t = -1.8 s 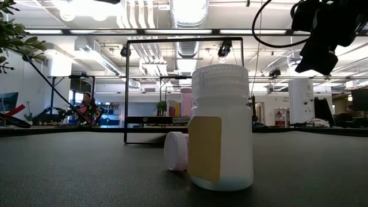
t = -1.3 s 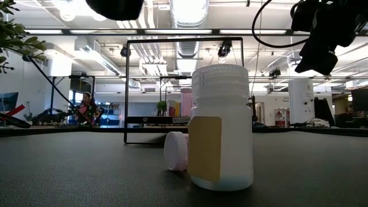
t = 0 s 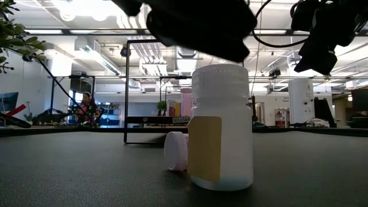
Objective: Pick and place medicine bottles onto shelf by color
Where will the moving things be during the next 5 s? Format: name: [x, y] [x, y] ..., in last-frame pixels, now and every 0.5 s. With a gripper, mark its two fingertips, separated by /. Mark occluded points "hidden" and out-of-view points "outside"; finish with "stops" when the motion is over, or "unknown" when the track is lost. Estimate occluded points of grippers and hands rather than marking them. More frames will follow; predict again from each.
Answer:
white bottle with yellow label: [220, 128] [220, 128] hidden hidden [185, 11] [173, 51] [163, 90] [163, 105] stops
left gripper: [251, 28]/[244, 56] [226, 108]/[223, 105] outside outside [188, 3]/[185, 5] [177, 45]/[175, 46] [168, 84]/[166, 84] [166, 98]/[165, 97] [167, 100]/[165, 99] [170, 95]/[168, 93] [178, 53]/[174, 57]

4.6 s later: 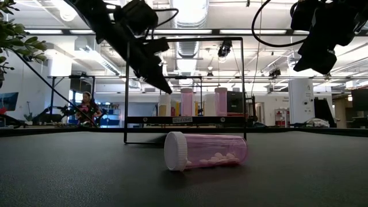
left gripper: [171, 93]/[168, 92] [180, 43]/[175, 48] outside outside [213, 18]/[208, 22] [212, 19]/[207, 23] [211, 16]/[206, 19] [210, 9]/[205, 13] outside outside outside
right gripper: [298, 53]/[294, 70] [298, 53]/[294, 70] [298, 53]/[294, 70] [298, 53]/[294, 70] [298, 53]/[294, 70] [295, 50]/[291, 67] [282, 28]/[282, 51] [268, 1]/[273, 33] outside outside outside

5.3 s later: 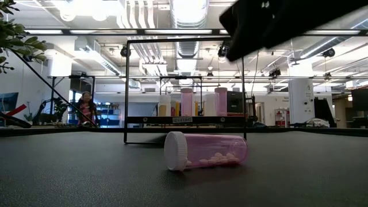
right gripper: [268, 45]/[230, 59] [242, 148]/[214, 140] [234, 160]/[215, 150] [228, 164]/[217, 154] outside outside outside outside outside outside outside

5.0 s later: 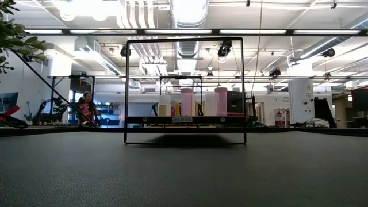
pink pill bottle with white cap: hidden hidden hidden hidden [162, 51] [152, 62] [150, 68] [150, 79] [152, 92] [156, 97] [158, 97]
left gripper: outside outside outside outside [155, 45]/[166, 41] [150, 53]/[154, 47] [147, 61]/[154, 57] [146, 73]/[156, 72] [147, 85]/[158, 84] [151, 90]/[162, 88] [153, 90]/[164, 88]
right gripper: outside outside outside outside outside [285, 7]/[285, 17] [283, 11]/[283, 21] [280, 14]/[282, 22] [279, 16]/[282, 23] [279, 17]/[283, 23] [288, 12]/[285, 19]

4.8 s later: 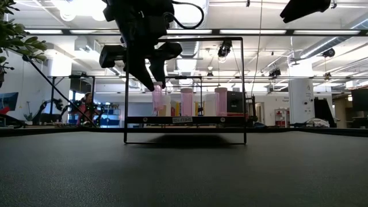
right gripper: [281, 16]/[285, 21] [299, 6]/[287, 17] [308, 4]/[288, 18] [301, 14]/[288, 30] [294, 24]/[288, 41] [291, 31]/[288, 46] [289, 36]/[288, 47] stops

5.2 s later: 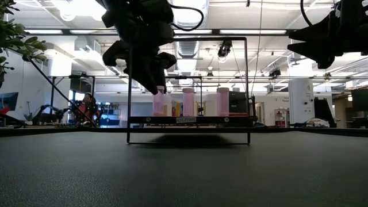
left gripper: [155, 94]/[164, 93] [154, 95]/[164, 94] [154, 95]/[165, 93] [154, 94]/[166, 93] [155, 94]/[168, 93] [144, 64]/[150, 61] [132, 41]/[131, 36] [118, 34]/[113, 29] [107, 40]/[101, 30] [99, 37]/[92, 25] [98, 39]/[91, 26]

